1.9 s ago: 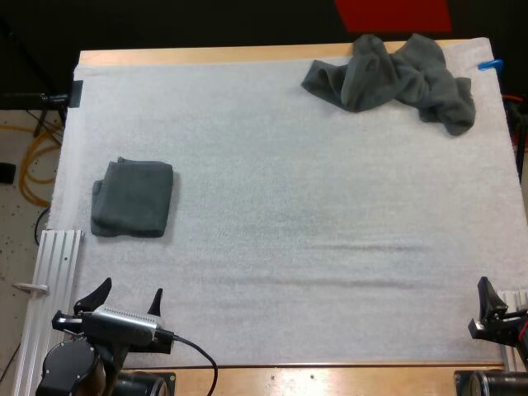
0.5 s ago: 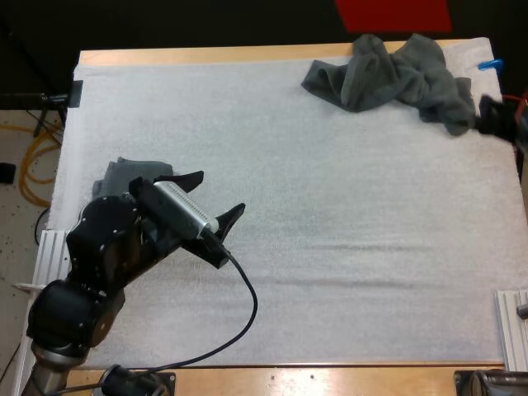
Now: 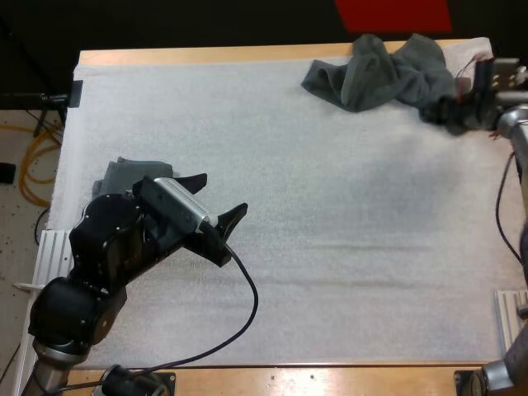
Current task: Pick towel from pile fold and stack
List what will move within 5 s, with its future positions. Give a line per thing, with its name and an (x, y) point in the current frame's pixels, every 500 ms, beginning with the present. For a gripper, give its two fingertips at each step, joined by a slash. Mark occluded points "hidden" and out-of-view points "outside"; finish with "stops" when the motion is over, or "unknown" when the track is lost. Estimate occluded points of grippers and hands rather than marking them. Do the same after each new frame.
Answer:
dark gray towel: (434, 82) (434, 82) (487, 82) (423, 145) (320, 214) (330, 205) (338, 211) (338, 211) (338, 211) (350, 213) (362, 216)
robot's left gripper: (209, 183)/(245, 206) (210, 184)/(246, 206) (213, 185)/(248, 209) (199, 215)/(233, 241) (199, 220)/(233, 246) (199, 220)/(233, 246) (199, 220)/(233, 246) (195, 235)/(229, 259) (192, 254)/(226, 276) stops
robot's right gripper: (448, 112)/(487, 106) (463, 118)/(470, 118) (525, 32)/(526, 32) (482, 111)/(483, 111) (339, 200)/(340, 199) (380, 156)/(383, 154) (379, 144)/(415, 123) (362, 243)/(394, 228) (318, 268)/(348, 267) (323, 267)/(353, 268) (356, 268)/(357, 268)

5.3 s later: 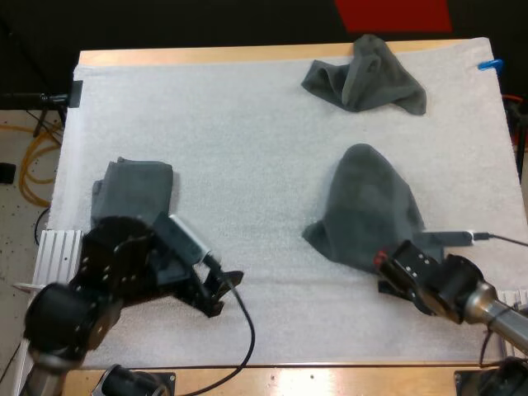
dark gray towel: (369, 217) (378, 227) (379, 228) (372, 223) (363, 218) (342, 244) (320, 265) (308, 248) (303, 234) (304, 227) (304, 225)
robot's left gripper: (210, 251)/(241, 273) (297, 236)/(323, 254) (318, 244)/(343, 253) (337, 250)/(339, 250) (337, 216)/(337, 216) (281, 240)/(281, 240) (257, 276)/(258, 276) (261, 204)/(262, 204) (249, 188)/(251, 187) (245, 150)/(266, 150) (199, 189)/(233, 198)
robot's right gripper: (428, 276)/(430, 276) (445, 297)/(446, 297) (445, 298)/(447, 297) (446, 298)/(447, 298) (437, 242)/(439, 241) (399, 222)/(401, 221) (402, 255)/(403, 254) (370, 206)/(371, 205) (367, 179)/(369, 178) (343, 136)/(372, 125) (317, 180)/(317, 180)

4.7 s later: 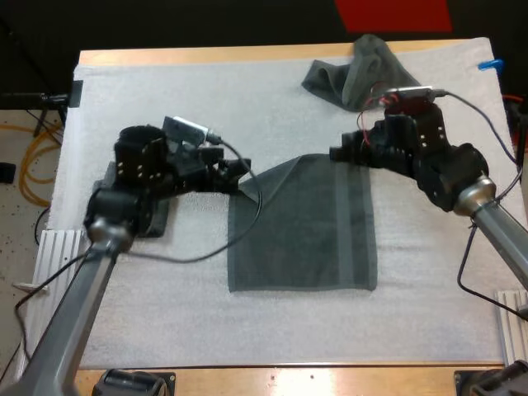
robot's left gripper: (228, 152)/(253, 157) (183, 212)/(220, 221) (169, 238)/(208, 249) (168, 244)/(207, 255) (168, 244)/(207, 255) (168, 243)/(207, 253) stops
robot's right gripper: (345, 139)/(359, 131) (309, 188)/(309, 188) (289, 195)/(289, 195) (285, 198)/(285, 198) (262, 175)/(262, 175) (252, 101)/(261, 96) (295, 106)/(334, 83) (394, 149)/(441, 131) (412, 252)/(456, 250) (370, 271)/(399, 282) (356, 269)/(375, 279)

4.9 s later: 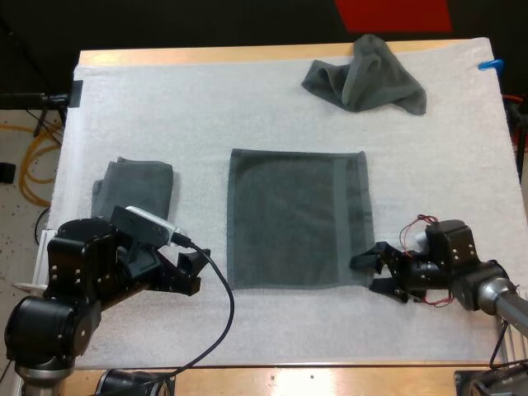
dark gray towel: (300, 220) (300, 220) (300, 219) (300, 218) (301, 218) (303, 226) (305, 225) (303, 208) (303, 206) stops
robot's left gripper: (168, 239)/(207, 249) (182, 252)/(218, 260) (219, 266)/(246, 261) (234, 279)/(259, 268) (258, 281)/(270, 279) (253, 287)/(253, 287) (247, 256)/(248, 256) (248, 205)/(248, 205) (243, 196)/(243, 196) (239, 188)/(251, 180) (223, 149)/(242, 148)
robot's right gripper: (354, 268)/(377, 279) (370, 271)/(371, 272) (371, 267)/(372, 268) (371, 267)/(372, 268) (371, 267)/(372, 268) (364, 277)/(365, 277) (381, 265)/(383, 265) (374, 218)/(375, 219) (367, 201)/(368, 202) (354, 174)/(372, 182) (359, 150)/(392, 144)

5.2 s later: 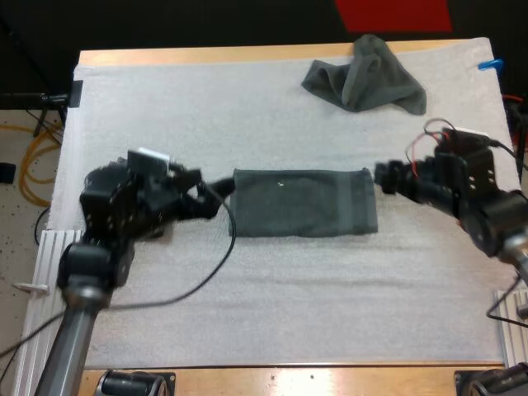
dark gray towel: (303, 203) (303, 203) (303, 203) (304, 203) (321, 199) (373, 190) (350, 197) (345, 197) stops
robot's left gripper: (207, 174)/(234, 177) (196, 225)/(226, 225) (196, 227)/(226, 227) (196, 228)/(226, 228) (196, 228)/(226, 228) (196, 230)/(226, 230) (196, 230)/(226, 230) (196, 230)/(226, 230) (209, 208)/(237, 207) (278, 188)/(310, 182) (309, 201)/(342, 186)
robot's right gripper: (379, 170)/(415, 163) (394, 187)/(430, 178) (366, 194)/(393, 192) (348, 189)/(368, 192) (380, 187)/(381, 187) (439, 164)/(440, 164) (348, 185)/(349, 185) (314, 179)/(332, 177) (321, 156)/(347, 141) (377, 178)/(412, 157) (426, 225)/(466, 203)

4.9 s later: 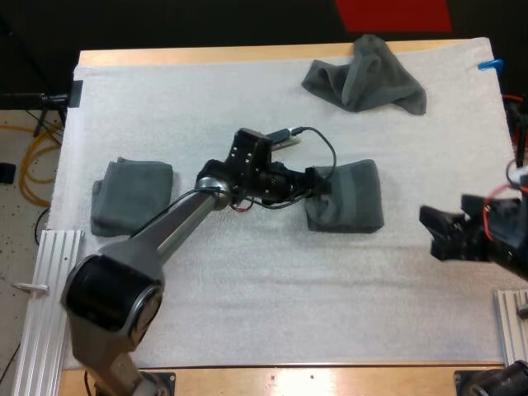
dark gray towel: (345, 197) (346, 197) (351, 196) (257, 184) (174, 177) (134, 190) (135, 195) stops
robot's left gripper: (306, 196)/(338, 182) (322, 210)/(355, 192) (346, 204)/(357, 198) (295, 168)/(296, 168) (166, 173)/(167, 172) (114, 185)/(115, 185) (84, 194)/(109, 184) (106, 169)/(138, 165) (123, 190)/(155, 190) (127, 192)/(158, 192) (133, 169)/(164, 167)
robot's right gripper: (420, 214)/(460, 192) (435, 237)/(477, 215) (436, 239)/(477, 218) (420, 229)/(458, 207) (407, 225)/(443, 204) (391, 228)/(421, 203) (380, 227)/(408, 204) (373, 222)/(399, 196) (360, 215)/(385, 192) stops

